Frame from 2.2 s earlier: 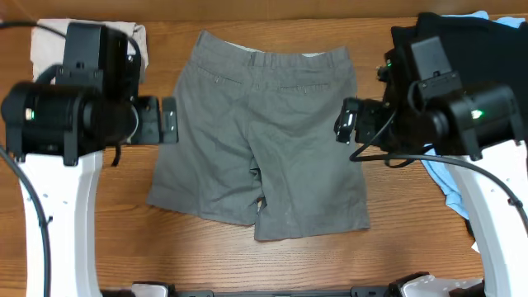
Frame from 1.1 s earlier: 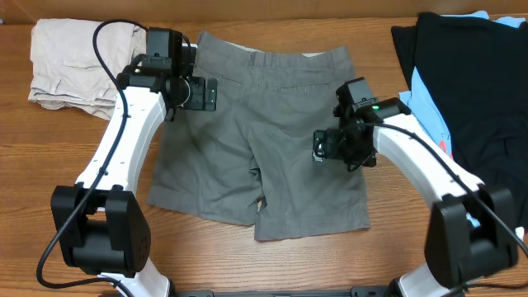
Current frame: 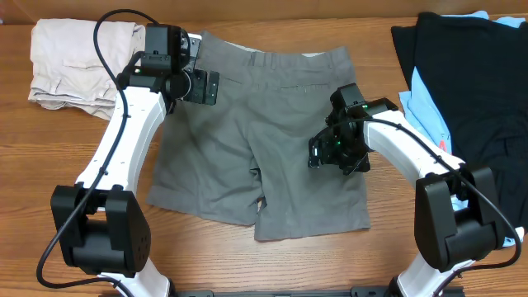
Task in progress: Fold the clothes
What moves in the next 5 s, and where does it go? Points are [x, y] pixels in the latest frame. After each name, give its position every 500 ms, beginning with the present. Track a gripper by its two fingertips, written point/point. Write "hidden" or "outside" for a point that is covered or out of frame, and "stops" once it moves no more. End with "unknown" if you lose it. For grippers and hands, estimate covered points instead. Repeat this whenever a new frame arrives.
grey shorts: [263, 137] [263, 137] [263, 137] [267, 137] [272, 137] [278, 137] [279, 137] [279, 137] [279, 137] [278, 137] [271, 145]
robot's left gripper: [175, 79]/[214, 86] [175, 78]/[214, 85] [175, 68]/[214, 76] [179, 69]/[217, 77] [187, 76]/[222, 82] [189, 71]/[223, 73] [193, 65]/[226, 67] [192, 61]/[225, 64] [192, 73]/[224, 77] [181, 71]/[212, 74] [197, 84]/[198, 84]
robot's right gripper: [310, 166]/[344, 169] [310, 172]/[344, 174] [310, 171]/[343, 174] [318, 161]/[348, 169] [346, 143]/[378, 155] [346, 88]/[382, 99] [342, 89]/[378, 100] stops

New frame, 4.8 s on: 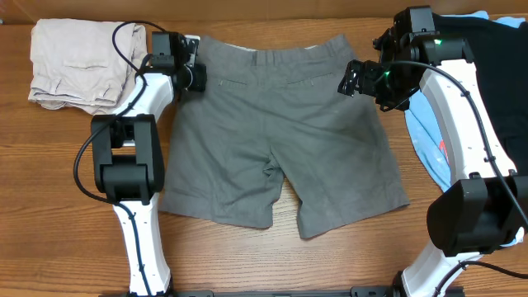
grey shorts: [277, 137] [261, 158] [245, 167] stops
robot's left gripper: [197, 75]/[203, 76] [162, 127]/[162, 127] [127, 165]/[153, 155] [105, 130]/[144, 118] [88, 78]/[135, 68] [60, 66]/[117, 58] [51, 68]/[113, 60] [68, 66]/[123, 57] [120, 54]/[167, 52] [136, 52]/[183, 53] [136, 53]/[183, 54]
robot's right gripper: [339, 91]/[375, 101] [334, 89]/[370, 99] [322, 94]/[358, 101] [322, 99]/[358, 106] [321, 101]/[356, 109] [333, 101]/[373, 108] [340, 107]/[381, 116] [329, 118]/[366, 124] [320, 134]/[353, 139] [324, 153]/[359, 160] [325, 158]/[359, 165]

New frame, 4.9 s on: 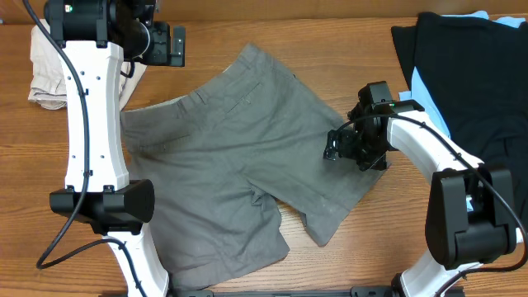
grey shorts: [244, 167] [244, 167] [244, 167] [245, 166] [249, 161] [256, 153] [256, 153] [256, 153] [253, 154] [241, 156] [233, 157]
robot's left gripper: [136, 53]/[183, 54] [136, 53]/[183, 53] [134, 52]/[181, 53] [131, 50]/[178, 51] [144, 53]/[187, 54] [168, 55]/[206, 57] [181, 80]/[210, 88] [186, 98]/[207, 106] [176, 109]/[186, 110] [146, 127]/[168, 125] [123, 82]/[163, 78]
robot's right gripper: [325, 157]/[359, 164] [326, 163]/[360, 170] [326, 165]/[360, 172] [345, 163]/[353, 164] [354, 118]/[355, 119] [359, 86]/[365, 87] [345, 65]/[380, 74] [326, 74]/[360, 81] [327, 74]/[360, 82] [326, 74]/[361, 82] [316, 95]/[352, 104]

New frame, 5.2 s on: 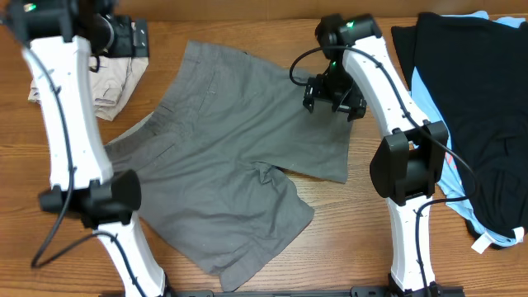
grey shorts: [233, 157] [233, 157] [233, 157] [233, 157] [233, 157] [233, 155] [246, 137] [250, 133] stops
robot's left gripper: [98, 46]/[146, 42] [113, 32]/[163, 32] [126, 28]/[176, 31] [143, 36]/[188, 39] [146, 40]/[190, 43] [146, 40]/[190, 43] [145, 39]/[190, 42] [135, 39]/[181, 43] [91, 38]/[151, 35] [92, 59]/[150, 55] [101, 90]/[152, 87]
robot's right gripper: [314, 112]/[349, 120] [316, 127]/[348, 134] [322, 116]/[352, 124] [360, 82]/[387, 94] [343, 80]/[368, 93] [337, 92]/[337, 93] [345, 50]/[345, 50] [351, 22]/[382, 39] [369, 27]/[409, 51] [315, 85]/[361, 97] [288, 154]/[329, 159]

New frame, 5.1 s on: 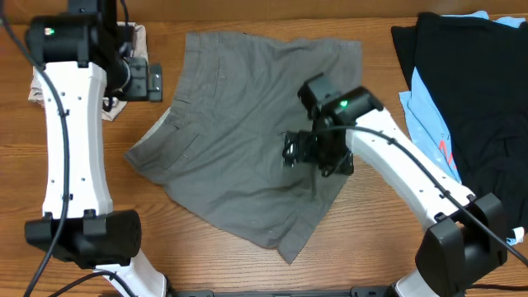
grey shorts: [252, 133] [252, 133] [252, 133] [252, 133] [252, 133] [255, 129] [262, 114] [269, 102] [269, 109] stops
robot's left gripper: [107, 95]/[157, 94] [133, 127]/[174, 131] [126, 153]/[164, 150] [127, 162]/[161, 153] [143, 163]/[147, 161] [145, 163]/[145, 162] [139, 147]/[139, 147] [144, 119]/[144, 119] [137, 133]/[137, 133] [140, 99]/[140, 99] [155, 78]/[155, 78]
robot's right gripper: [288, 166]/[328, 171] [269, 220]/[310, 222] [263, 231]/[304, 233] [259, 231]/[300, 232] [283, 259]/[307, 258] [299, 253]/[300, 253] [317, 208]/[318, 209] [355, 188]/[355, 188] [371, 170]/[371, 170] [361, 102]/[361, 102] [347, 75]/[348, 75]

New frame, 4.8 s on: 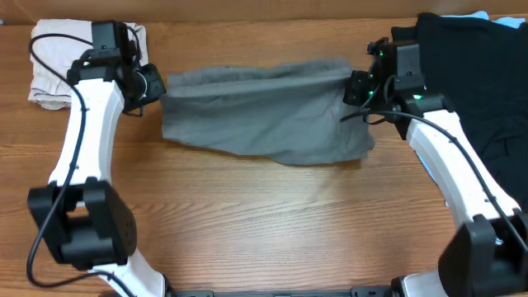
grey shorts: [268, 112] [271, 108] [271, 108] [271, 108] [271, 108] [275, 109] [267, 113] [236, 103] [248, 108] [260, 113] [272, 118]
robot's left gripper: [151, 91]/[152, 91] [130, 70]/[165, 56] [138, 91]/[176, 84] [154, 108]/[187, 105] [169, 103]/[192, 102] [192, 105]/[193, 105] [177, 101]/[177, 101] [166, 67]/[166, 67] [244, 76]/[244, 76] [290, 91]/[298, 92] [294, 88]/[325, 97]
robot's right gripper: [351, 84]/[351, 84] [345, 62]/[375, 70] [341, 82]/[377, 90] [338, 97]/[369, 102] [336, 95]/[364, 99] [348, 91]/[348, 91] [335, 110]/[335, 110] [326, 118]/[326, 118] [322, 115]/[322, 115] [332, 109]/[332, 109] [351, 97]/[353, 98]

